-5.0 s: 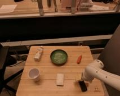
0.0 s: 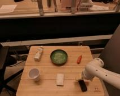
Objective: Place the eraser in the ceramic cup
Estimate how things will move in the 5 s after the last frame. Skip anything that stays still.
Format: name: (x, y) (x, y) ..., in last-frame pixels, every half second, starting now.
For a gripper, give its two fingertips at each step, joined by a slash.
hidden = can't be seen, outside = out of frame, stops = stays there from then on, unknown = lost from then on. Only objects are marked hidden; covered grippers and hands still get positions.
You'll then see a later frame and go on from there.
black eraser: (83, 86) (83, 86) (83, 86) (83, 86) (82, 86) (83, 84) (84, 81) (83, 78) (81, 76) (78, 75) (75, 72)
robot's right gripper: (91, 80)/(77, 80) (89, 81)/(76, 81) (86, 83)/(76, 83) (83, 82)/(79, 83) (82, 83)/(81, 83) (83, 79)/(82, 79) (84, 77)/(83, 77) (83, 74)/(82, 74) (81, 72)/(80, 73) (78, 71)/(77, 71) (75, 69)/(74, 69)

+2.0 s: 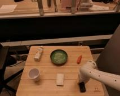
black eraser: (82, 86) (83, 84) (84, 81) (83, 78) (81, 76) (78, 75) (75, 72) (71, 70) (66, 68) (61, 68) (56, 67)
robot's right gripper: (82, 83)/(81, 83) (83, 79)/(82, 79) (84, 77)/(83, 77) (83, 74)/(82, 74) (81, 72)/(80, 73) (78, 71)/(77, 71) (75, 69)/(74, 69) (71, 66)/(70, 66) (66, 65)/(65, 65) (60, 64)/(59, 64) (54, 64)/(53, 64)

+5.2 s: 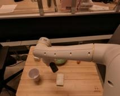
black eraser: (53, 67) (51, 67) (47, 67) (44, 68) (42, 69) (39, 69) (37, 70) (36, 71) (34, 71) (33, 72) (32, 72)
robot's right gripper: (53, 64)/(52, 64) (49, 64)/(48, 64) (45, 64)/(45, 64) (44, 65)/(43, 65) (42, 66)/(41, 66) (39, 67)/(38, 67) (37, 67)/(36, 68) (35, 68)/(34, 69) (33, 69)/(33, 70) (32, 70)/(31, 71) (30, 71)/(30, 72)

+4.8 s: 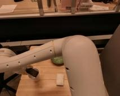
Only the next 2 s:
robot's right gripper: (31, 70)/(30, 71) (30, 71)/(29, 72) (30, 71)/(29, 72) (32, 68)/(28, 75) (32, 68)/(28, 75)

